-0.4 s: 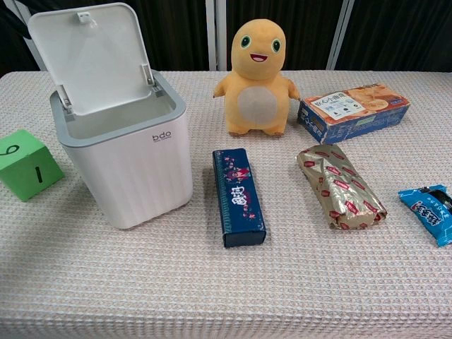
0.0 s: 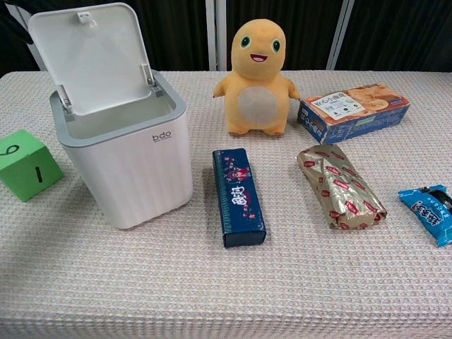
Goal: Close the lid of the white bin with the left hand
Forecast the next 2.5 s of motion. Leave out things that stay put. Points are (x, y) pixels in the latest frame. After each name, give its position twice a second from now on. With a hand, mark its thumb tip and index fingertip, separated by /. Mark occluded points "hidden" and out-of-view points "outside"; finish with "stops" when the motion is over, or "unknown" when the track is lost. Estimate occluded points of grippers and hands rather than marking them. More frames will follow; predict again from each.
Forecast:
white bin lid: (93, 59) (93, 59) (100, 70) (112, 95) (117, 106) (117, 105)
left robot hand: outside outside (44, 81)/(115, 37) (61, 130)/(127, 68) (75, 171)/(133, 93) (76, 180)/(131, 98)

